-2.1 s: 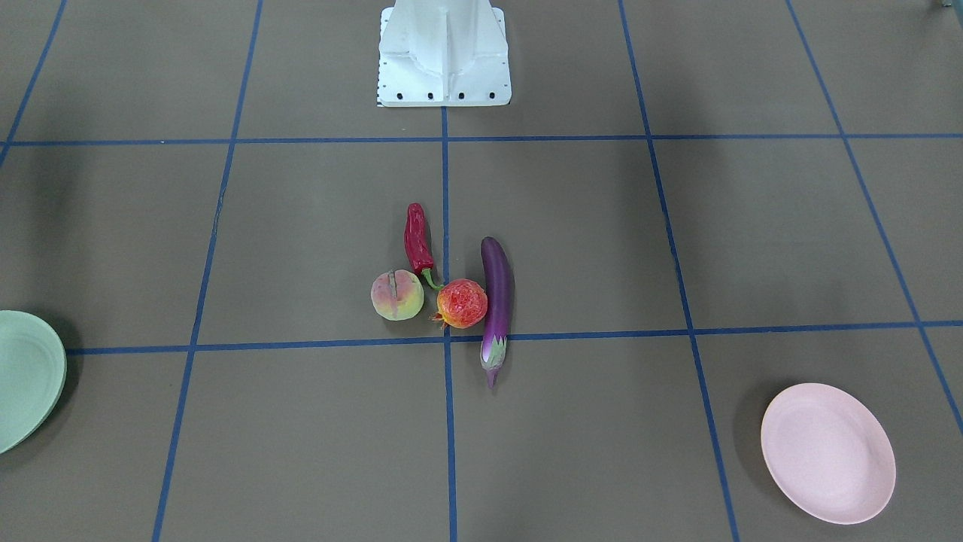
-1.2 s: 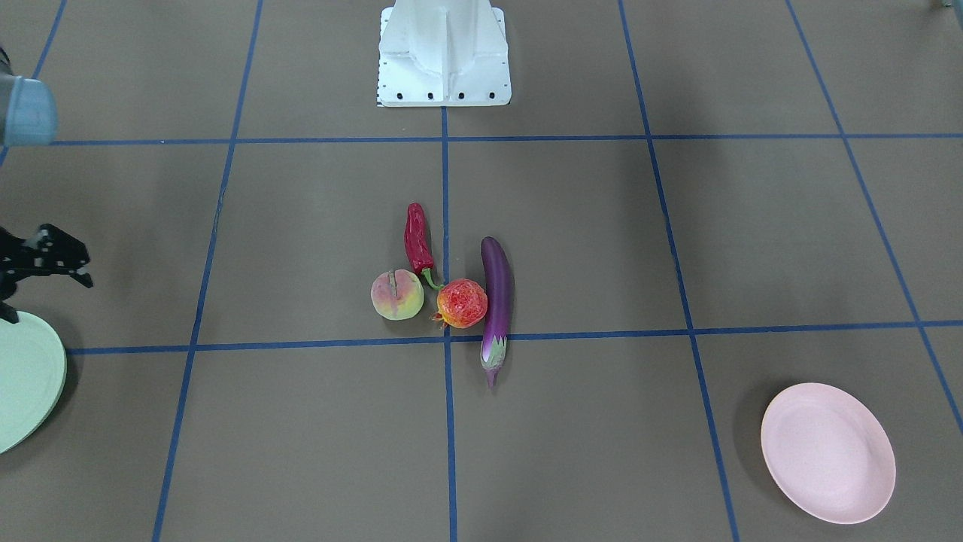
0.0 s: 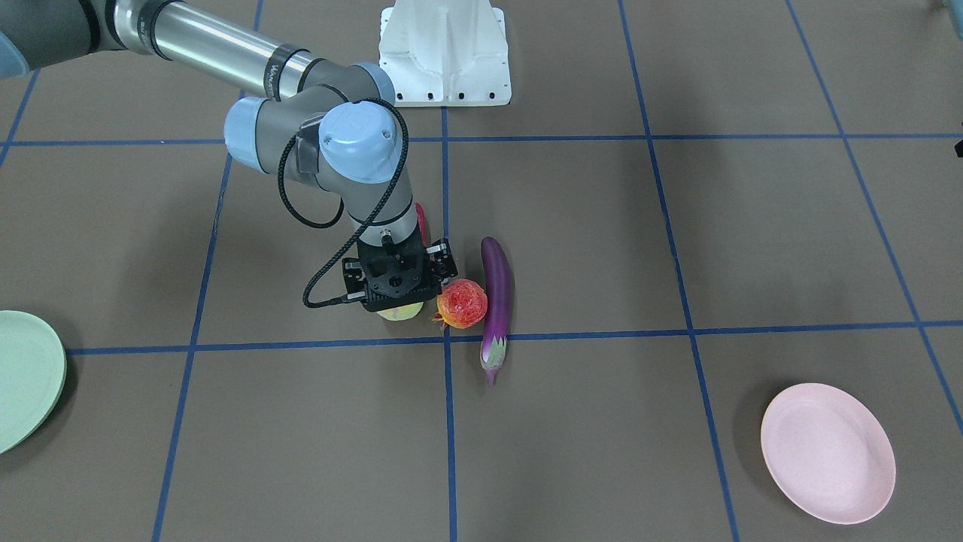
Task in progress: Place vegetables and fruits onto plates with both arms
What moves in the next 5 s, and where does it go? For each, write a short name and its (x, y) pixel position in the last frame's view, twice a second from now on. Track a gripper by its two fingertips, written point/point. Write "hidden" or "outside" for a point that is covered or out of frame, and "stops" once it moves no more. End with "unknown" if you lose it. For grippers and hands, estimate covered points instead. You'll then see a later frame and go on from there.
green-pink peach: (397, 295) (397, 295) (395, 293) (386, 297) (355, 318) (155, 347) (42, 361) hidden hidden hidden hidden
robot's left gripper: outside/(952, 154) outside/(952, 154) outside/(952, 154) outside/(952, 154) outside/(953, 155) outside/(952, 155) outside/(953, 156) outside/(953, 157) outside/(952, 157) outside/(952, 168) outside/(949, 180)
robot's right gripper: (436, 291)/(380, 303) (422, 293)/(368, 307) (422, 287)/(369, 301) (413, 296)/(369, 307) (385, 313)/(338, 325) (189, 358)/(134, 382) outside outside outside (27, 333)/outside (138, 295)/(72, 325)

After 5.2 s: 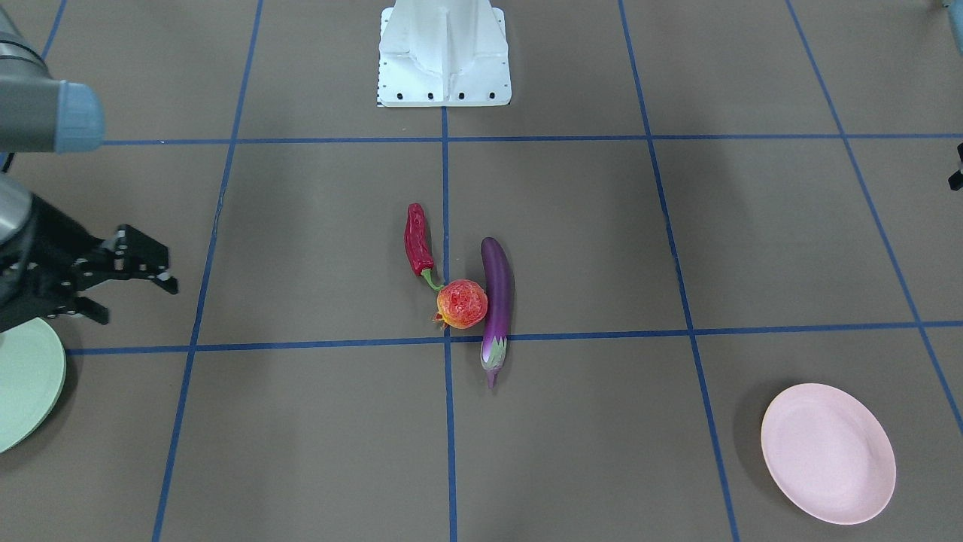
red pomegranate: (462, 304) (462, 304) (462, 304) (460, 306) (458, 310) (431, 326) (291, 387) (141, 396) (4, 402) (2, 392) (3, 389)
robot's left gripper: outside/(948, 191) outside/(944, 239) outside/(947, 254) outside/(947, 255) outside/(947, 255) outside/(947, 255) outside/(947, 255) outside/(947, 255) outside/(946, 255) outside/(941, 252) outside/(924, 246)
robot's right gripper: (198, 287)/(133, 315) (376, 287)/(315, 306) (487, 300)/(429, 313) (496, 298)/(442, 310) (485, 299)/(438, 310) (467, 318)/(421, 328) (312, 381)/(257, 401) (106, 407)/(44, 436) (11, 395)/outside outside outside

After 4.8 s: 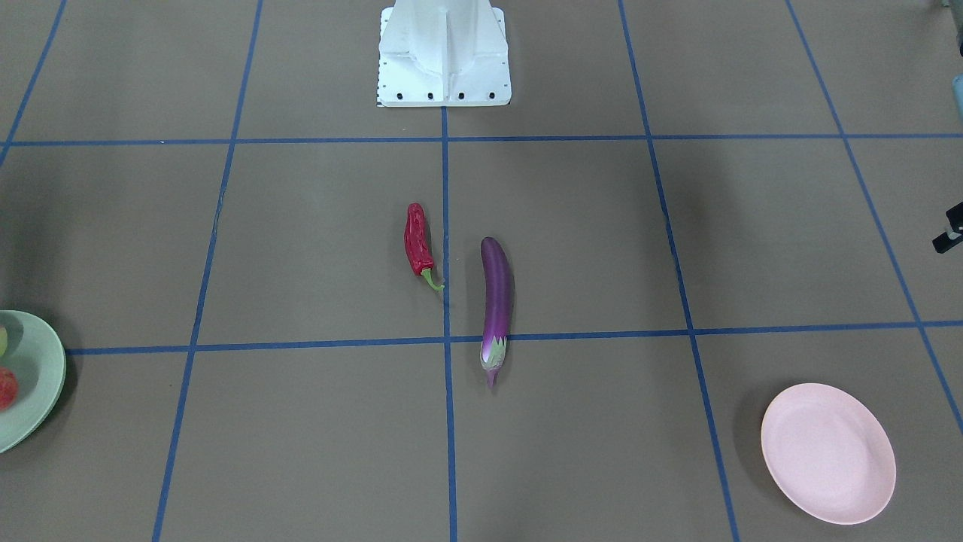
purple eggplant: (497, 307) (497, 307) (497, 307) (497, 307) (497, 307) (497, 309) (497, 311) (498, 314) (584, 354) (694, 405) (805, 455)
robot's left gripper: outside/(933, 249) (934, 256)/(879, 238) (762, 259)/(712, 245) (604, 251)/(553, 249) (527, 248)/(476, 252) (515, 251)/(473, 255) (513, 257)/(473, 261) (505, 266)/(477, 269) (530, 290)/(508, 292) (674, 348)/(650, 346) (834, 411)/(808, 408)

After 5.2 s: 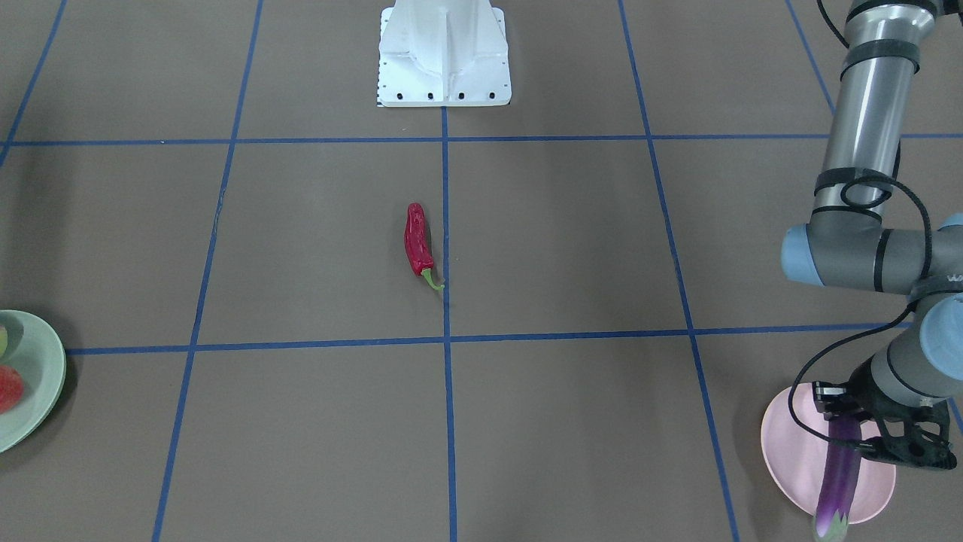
red chili pepper: (420, 245) (420, 245) (420, 245) (420, 245) (420, 245) (420, 245) (437, 254) (537, 318) (645, 383) (812, 455) (808, 457)
robot's left gripper: (849, 418)/(823, 415) (866, 424)/(804, 415) (711, 364)/(652, 365) (513, 257)/(460, 265) (440, 226)/(389, 238) (432, 237)/(390, 249) (421, 245)/(401, 250) (460, 284)/(441, 287) (651, 377)/(629, 374) (820, 448)/(795, 443) (869, 454)/(805, 444)

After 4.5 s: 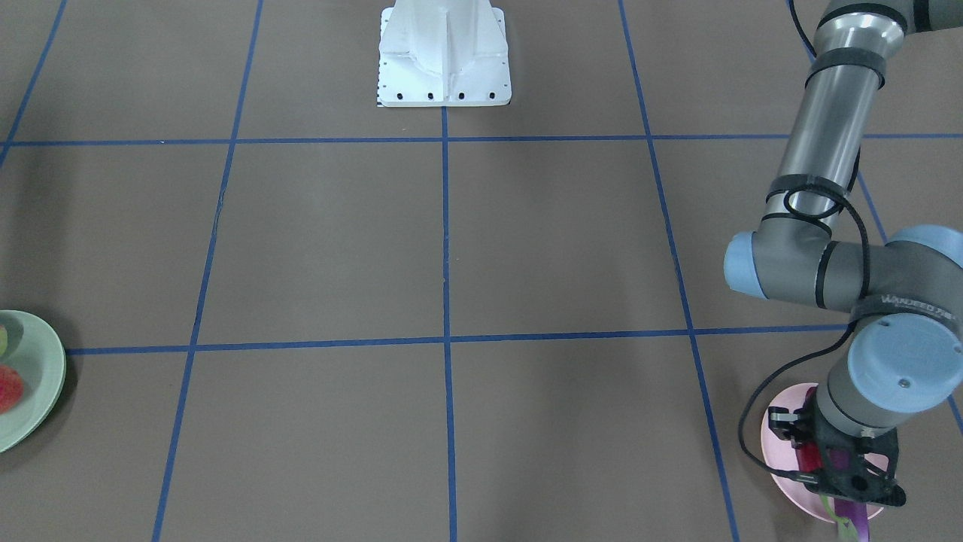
robot's left gripper: (816, 446)/(792, 442) (867, 455)/(805, 445) (931, 421)/(861, 409) outside/(957, 324) outside outside outside stops

